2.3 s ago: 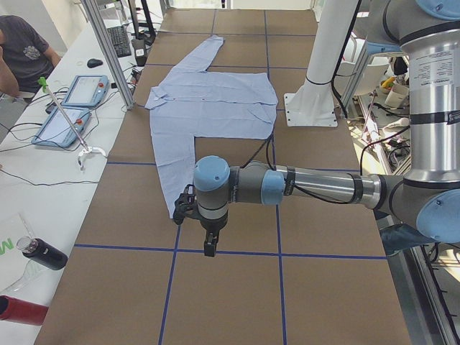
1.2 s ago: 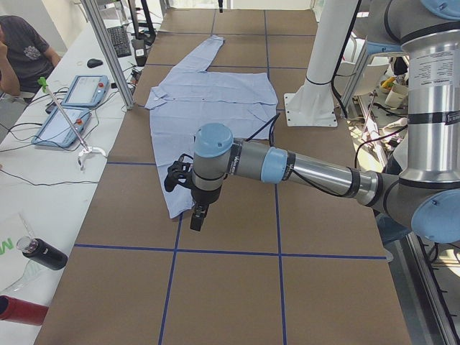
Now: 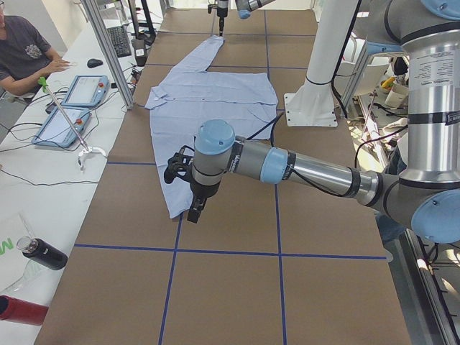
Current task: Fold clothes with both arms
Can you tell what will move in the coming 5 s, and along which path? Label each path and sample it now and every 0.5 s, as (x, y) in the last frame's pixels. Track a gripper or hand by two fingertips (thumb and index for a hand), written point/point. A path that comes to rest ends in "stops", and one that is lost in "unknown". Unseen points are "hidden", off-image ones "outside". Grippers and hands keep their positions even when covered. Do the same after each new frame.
human hand on the left: (63, 61)/(73, 64) (61, 61)/(71, 65) (59, 61)/(69, 65) (58, 61)/(68, 66) (59, 61)/(68, 66) (59, 62)/(69, 66) (60, 62)/(70, 66) (61, 62)/(72, 65) (61, 62)/(72, 66) (60, 62)/(71, 66) (36, 58)/(42, 58)

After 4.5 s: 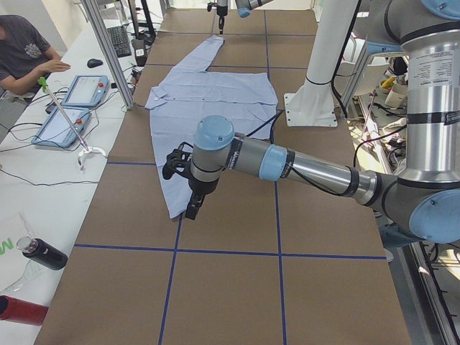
human hand on the left: (60, 62)/(71, 66) (34, 58)/(39, 58) (7, 53)/(7, 49) (2, 55)/(0, 50) (2, 54)/(1, 48) (2, 51)/(1, 45) stops
robot's right gripper: (222, 34)/(222, 34) (222, 38)/(223, 34) (223, 39)/(224, 36) (223, 39)/(224, 37) (222, 40)/(223, 37) (223, 39)/(223, 38) (223, 39)/(224, 38) (223, 39)/(223, 38) (219, 34)/(219, 34) (211, 31)/(211, 31) (200, 42)/(200, 42)

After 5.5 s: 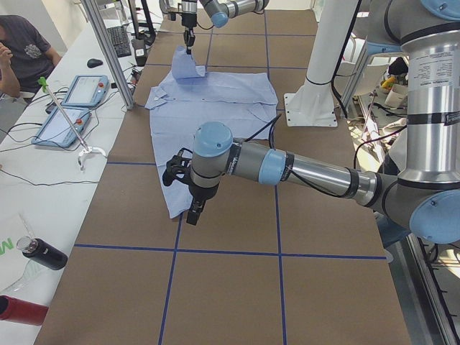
human hand on the left: (4, 49)/(2, 44) (11, 47)/(15, 45) (27, 59)/(34, 59) (42, 76)/(50, 77) (37, 83)/(44, 85) (35, 86)/(42, 88) stops
robot's left gripper: (193, 221)/(203, 198) (193, 223)/(203, 199) (193, 223)/(203, 199) (192, 222)/(202, 198) (189, 221)/(199, 197) (193, 202)/(197, 180) (186, 215)/(187, 193) (172, 216)/(171, 196) (170, 216)/(168, 198) (177, 213)/(175, 199) (180, 215)/(178, 202)
robot's right gripper: (189, 54)/(189, 54) (187, 67)/(187, 67) (189, 86)/(189, 86) (190, 105)/(188, 103) (192, 106)/(187, 99) (197, 83)/(195, 74) (198, 53)/(198, 45) (202, 41)/(202, 33) stops

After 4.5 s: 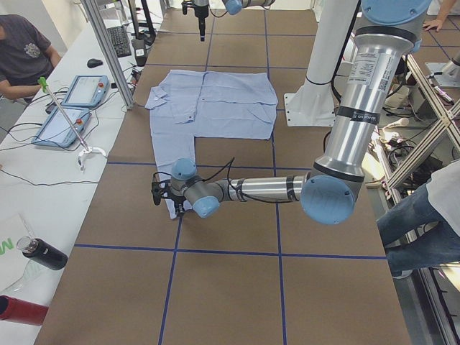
light blue shirt: (203, 117) (203, 117) (203, 117) (203, 117) (203, 117) (204, 116) (205, 114) (206, 111) (208, 108) (210, 104) (211, 104)
robot's left gripper: (178, 213)/(175, 199) (180, 215)/(178, 202) (181, 217)/(179, 205) (180, 216)/(178, 207) (180, 214)/(179, 210) (176, 209)/(176, 209) (169, 182)/(169, 182) (166, 128)/(166, 127) (179, 85)/(179, 85) (187, 65)/(186, 65) (193, 64)/(193, 64)
robot's right gripper: (203, 41)/(203, 33) (203, 41)/(203, 33) (205, 42)/(204, 34) (205, 43)/(204, 34) (205, 42)/(204, 34) (205, 42)/(204, 34) (207, 39)/(207, 30) (214, 33)/(214, 25) (218, 28)/(218, 20) stops

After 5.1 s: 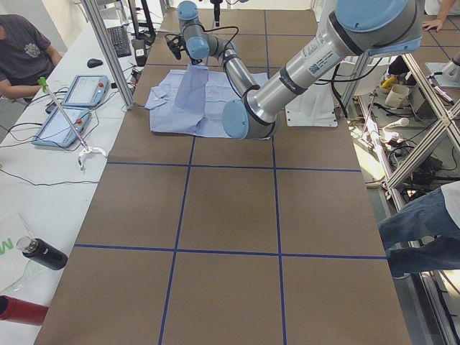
robot's left gripper: (194, 65)/(194, 64) (200, 64)/(200, 64) (198, 66)/(198, 66) (201, 72)/(201, 72) (209, 72)/(209, 71) (214, 75)/(208, 62) (209, 83)/(204, 69) (209, 95)/(207, 80) (219, 111)/(220, 95) (220, 108)/(221, 92) (218, 112)/(221, 97)
robot's right gripper: (218, 26)/(219, 19) (219, 27)/(219, 19) (219, 27)/(219, 19) (219, 26)/(219, 19) (219, 26)/(219, 19) (219, 27)/(219, 19) (219, 27)/(220, 20) (225, 33)/(226, 28) (237, 51)/(238, 45) (244, 60)/(246, 54) (252, 67)/(254, 61)

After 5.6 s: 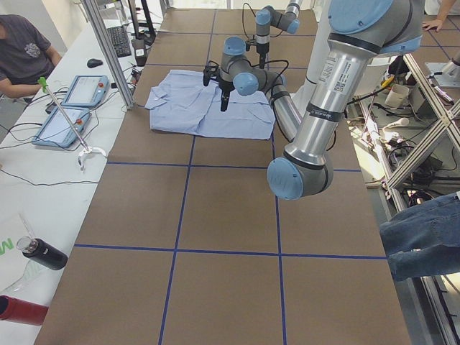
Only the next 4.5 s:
robot's left gripper: (223, 111)/(225, 96) (223, 111)/(225, 96) (223, 111)/(225, 96) (223, 111)/(225, 96) (223, 111)/(225, 96) (223, 110)/(225, 95) (223, 112)/(225, 96) (246, 121)/(245, 107) (267, 133)/(263, 119) (270, 137)/(266, 126)

